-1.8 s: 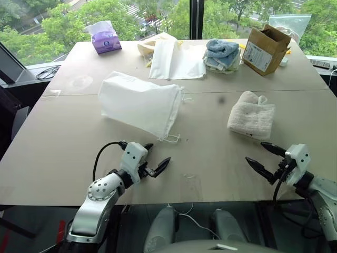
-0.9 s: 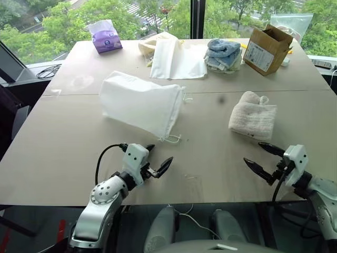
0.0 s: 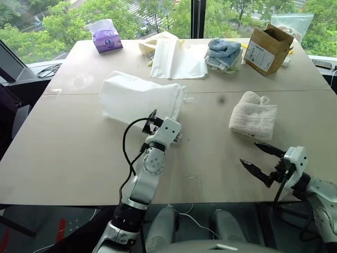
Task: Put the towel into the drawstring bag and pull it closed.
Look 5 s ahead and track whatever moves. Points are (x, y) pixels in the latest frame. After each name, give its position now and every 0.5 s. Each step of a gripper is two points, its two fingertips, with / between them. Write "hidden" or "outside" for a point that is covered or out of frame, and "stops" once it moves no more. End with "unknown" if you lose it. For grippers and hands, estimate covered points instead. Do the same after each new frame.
white drawstring bag: (142, 104) (141, 99) (141, 97) (146, 91) (148, 89) (151, 90) (152, 89) (158, 88) (170, 86) (164, 79) (159, 78)
folded cream towel: (252, 116) (252, 116) (252, 116) (252, 116) (252, 115) (250, 114) (248, 119) (232, 125) (204, 126) (191, 110) (182, 100)
left gripper: (156, 110)/(177, 120) (154, 113)/(162, 115) (152, 112)/(155, 113) (141, 95)/(144, 96) (142, 90)/(145, 91) (144, 92)/(147, 93) (148, 91)/(151, 92) (156, 91)/(159, 92) (171, 96)/(173, 98) (181, 104)/(183, 106) (185, 100)/(187, 102)
right gripper: (240, 159)/(254, 143) (240, 156)/(253, 138) (243, 138)/(260, 119) (247, 119)/(266, 105) (249, 117)/(261, 102) (243, 115)/(256, 104) (244, 118)/(251, 112) (229, 122)/(233, 119) (203, 123)/(206, 120) (191, 107)/(193, 105) (182, 100)/(184, 98)

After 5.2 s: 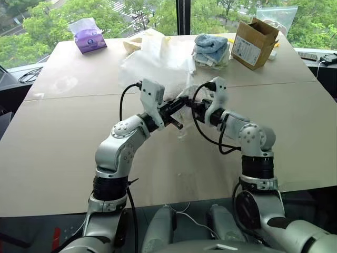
white drawstring bag: (160, 81) (153, 70) (174, 68) (177, 80) (187, 95) (191, 99) (192, 100) (192, 98) (193, 93) (194, 88) (194, 85)
folded cream towel: (181, 99) (178, 90) (188, 85) (187, 90) (195, 102) (197, 105) (197, 105) (198, 104) (200, 101) (201, 99) (202, 94)
left gripper: (186, 96)/(189, 98) (189, 94)/(190, 96) (192, 103)/(194, 105) (190, 99)/(192, 101) (188, 87)/(190, 88) (189, 85)/(191, 86) (190, 85)/(192, 87) (188, 90)/(191, 92) (185, 101)/(191, 105) (182, 113)/(191, 119) (184, 121)/(193, 130)
right gripper: (179, 101)/(181, 99) (181, 96)/(183, 93) (190, 87)/(194, 83) (185, 96)/(194, 87) (184, 118)/(198, 99) (213, 116)/(231, 101) (217, 130)/(231, 117) (218, 115)/(229, 103) (224, 93)/(232, 85) (230, 71)/(234, 67) (234, 58)/(236, 56)

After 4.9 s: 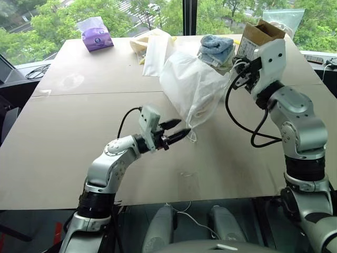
white drawstring bag: (194, 87) (193, 78) (193, 80) (192, 81) (202, 76) (204, 84) (220, 109) (216, 111) (211, 108) stops
folded cream towel: (202, 98) (201, 79) (201, 82) (200, 83) hidden hidden hidden hidden hidden hidden hidden
left gripper: (181, 120)/(191, 129) (195, 125)/(205, 135) (209, 120)/(218, 129) (209, 128)/(212, 131) (150, 80)/(153, 82) (82, 62)/(86, 63) (59, 83)/(63, 83) (174, 102)/(177, 104) (236, 130)/(238, 132) (241, 131)/(251, 137) (249, 134)/(251, 136)
right gripper: (233, 62)/(235, 60) (237, 40)/(240, 38) (230, 38)/(232, 36) (230, 38)/(232, 36) (253, 60)/(256, 58) (279, 78)/(282, 77) (298, 85)/(301, 83) (234, 61)/(237, 59) (233, 45)/(235, 43) (231, 43)/(234, 40) (233, 45)/(236, 43)

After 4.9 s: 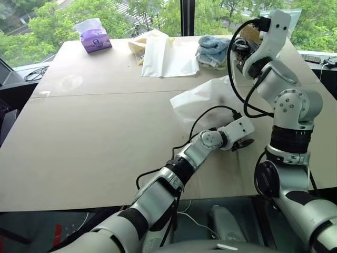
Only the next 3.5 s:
white drawstring bag: (212, 105) (210, 106) (203, 104) (190, 97) (191, 85) (186, 87) (181, 90) (177, 92)
left gripper: (252, 139)/(254, 141) (237, 114)/(239, 116) (213, 93)/(215, 95) (155, 76)/(157, 79) (112, 66)/(115, 67) (122, 88)/(129, 93) (132, 110)/(143, 118) (141, 128)/(154, 138)
right gripper: (232, 44)/(235, 42) (238, 47)/(241, 45) (246, 47)/(249, 45) (260, 65)/(263, 63) (267, 81)/(270, 79) (259, 97)/(267, 92) (251, 113)/(264, 105) (244, 125)/(262, 116)

